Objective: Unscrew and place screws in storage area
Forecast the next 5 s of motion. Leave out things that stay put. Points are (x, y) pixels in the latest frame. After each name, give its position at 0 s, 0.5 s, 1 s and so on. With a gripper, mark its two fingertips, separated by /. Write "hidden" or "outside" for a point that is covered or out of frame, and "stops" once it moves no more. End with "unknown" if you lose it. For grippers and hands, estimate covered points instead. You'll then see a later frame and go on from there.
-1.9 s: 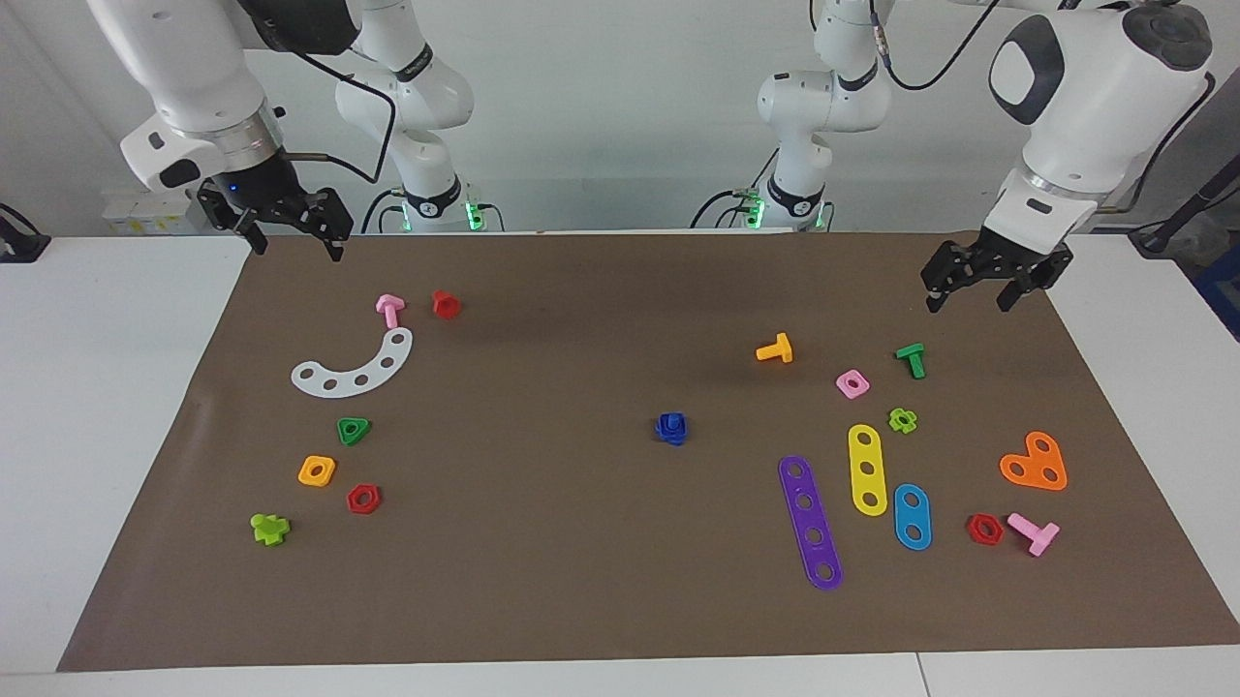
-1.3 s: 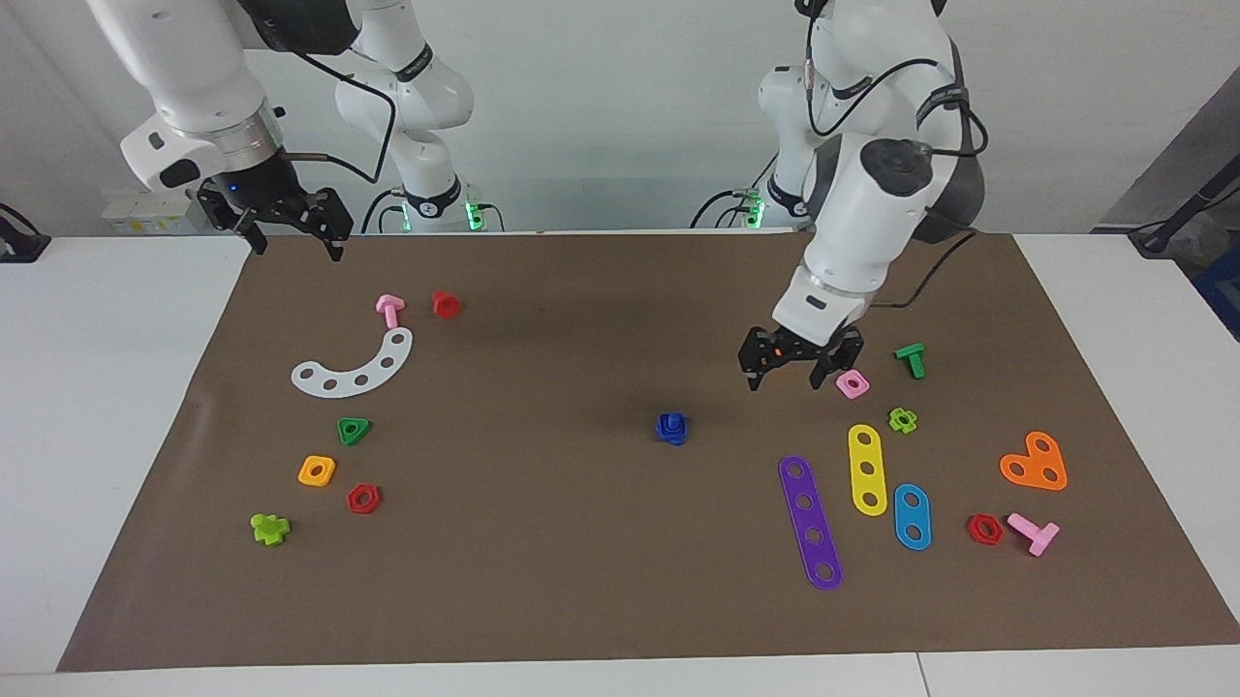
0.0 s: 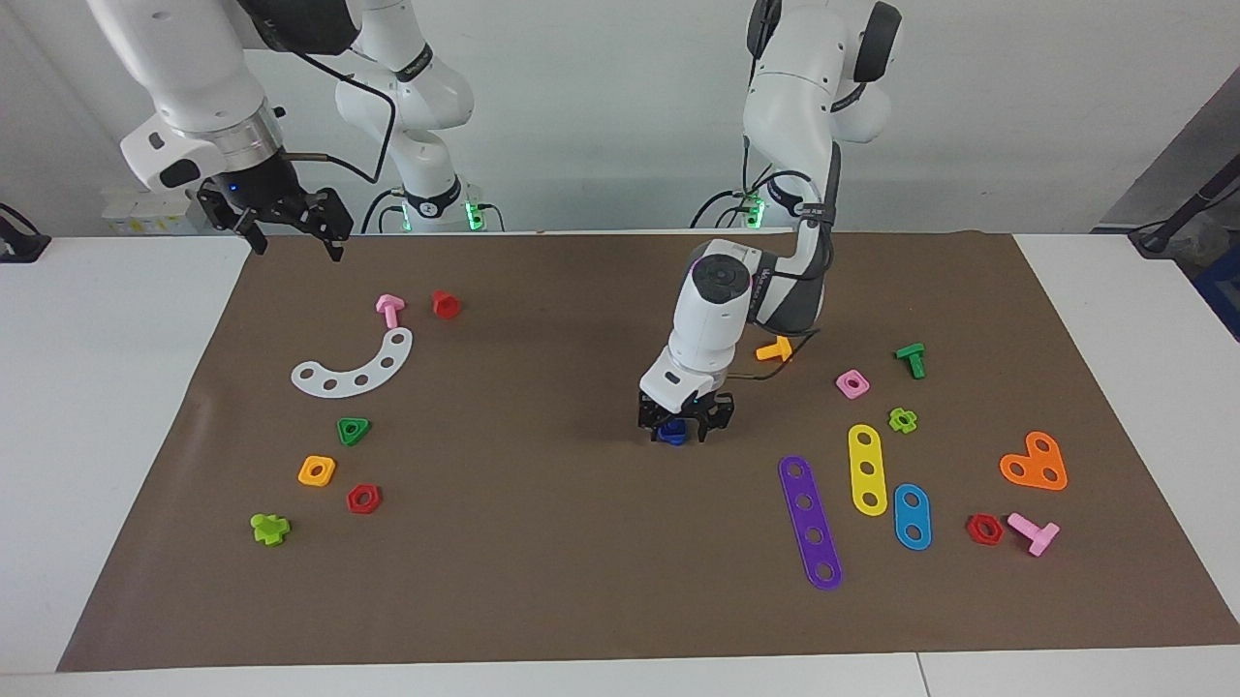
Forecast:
blue square nut: (670, 424) (670, 424) (670, 424) (671, 424) (680, 423) (721, 422) (783, 429) (774, 418) stops
robot's left gripper: (657, 436)/(700, 437) (658, 436)/(698, 437) (654, 431)/(693, 432) (658, 429)/(688, 429) (661, 428)/(688, 429) (712, 427)/(740, 426) (781, 428)/(807, 430) (759, 409)/(808, 413) (832, 402)/(889, 404) (939, 347)/(999, 352) (957, 280)/(1023, 279)
robot's right gripper: (265, 249)/(336, 255) (265, 249)/(336, 255) (265, 249)/(336, 255) (265, 249)/(336, 255) (265, 249)/(336, 255) (265, 249)/(336, 255) (265, 249)/(336, 255) (265, 249)/(336, 255) (265, 249)/(336, 255) (265, 249)/(336, 255) (289, 250)/(361, 253)

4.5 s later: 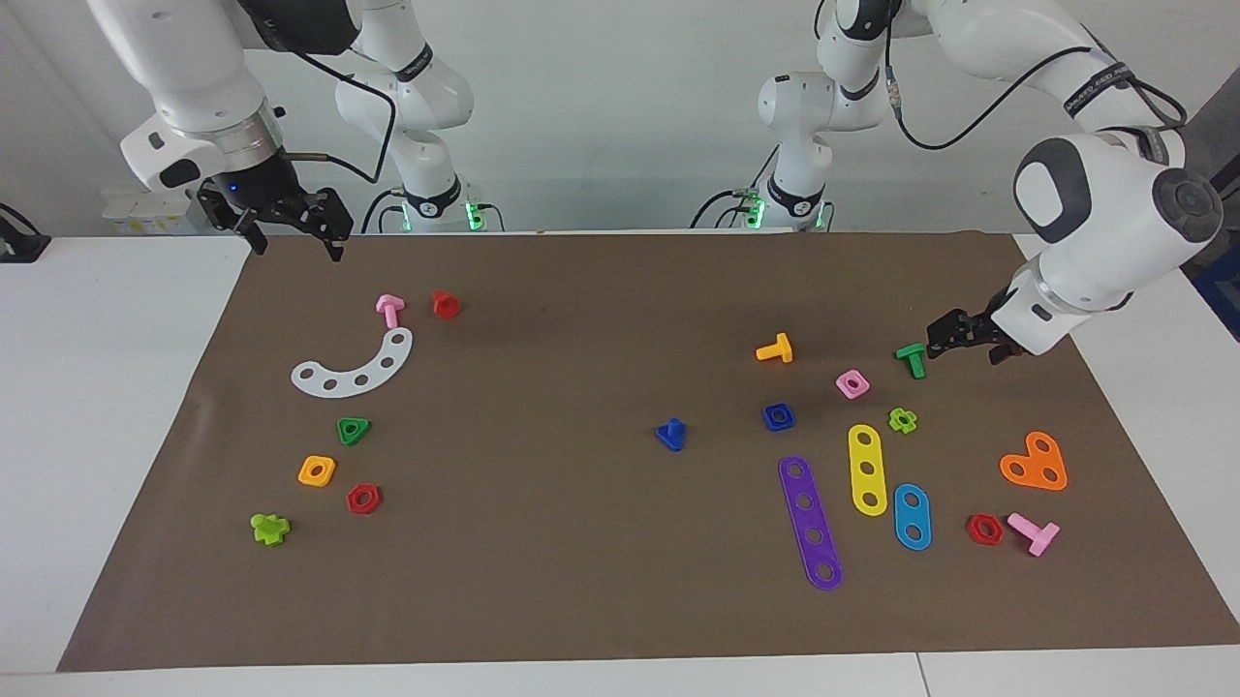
blue triangular-head screw: (670, 434) (670, 434) (670, 434) (670, 434) (670, 434) (670, 434) (670, 434) (657, 437) (571, 438) (425, 429) (403, 434)
robot's left gripper: (937, 352)/(996, 356) (957, 284)/(1022, 283) (951, 277)/(1016, 273) (956, 284)/(1021, 280) (964, 284)/(1029, 279) stops
robot's right gripper: (265, 249)/(336, 255) (281, 248)/(352, 252) (469, 320)/(534, 319) (630, 394)/(687, 394) (648, 432)/(693, 431) (663, 428)/(689, 427) (662, 431)/(685, 429) (667, 432)/(678, 431) (554, 439)/(567, 438) (401, 427)/(413, 426) (398, 431)/(409, 431)

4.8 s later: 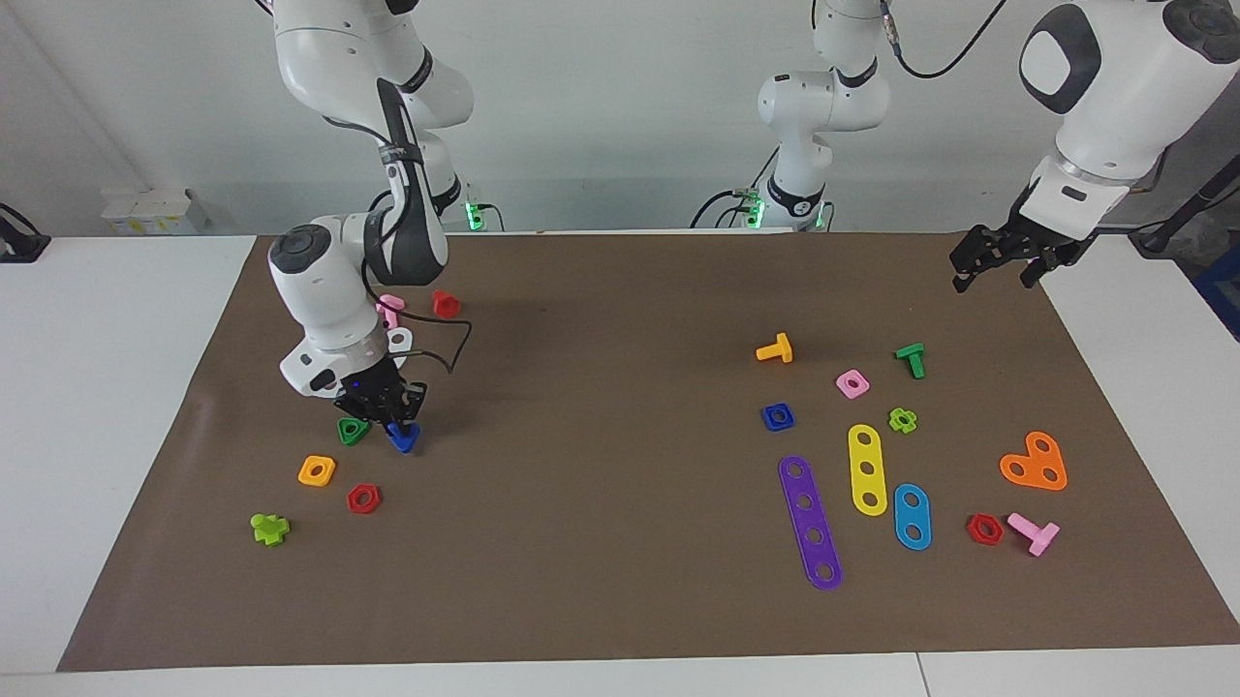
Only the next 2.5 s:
robot's right gripper: (395, 432)/(406, 432) (396, 429)/(407, 429) (350, 422)/(402, 419) (245, 320)/(310, 323) (227, 241)/(296, 247) (235, 241)/(305, 247)

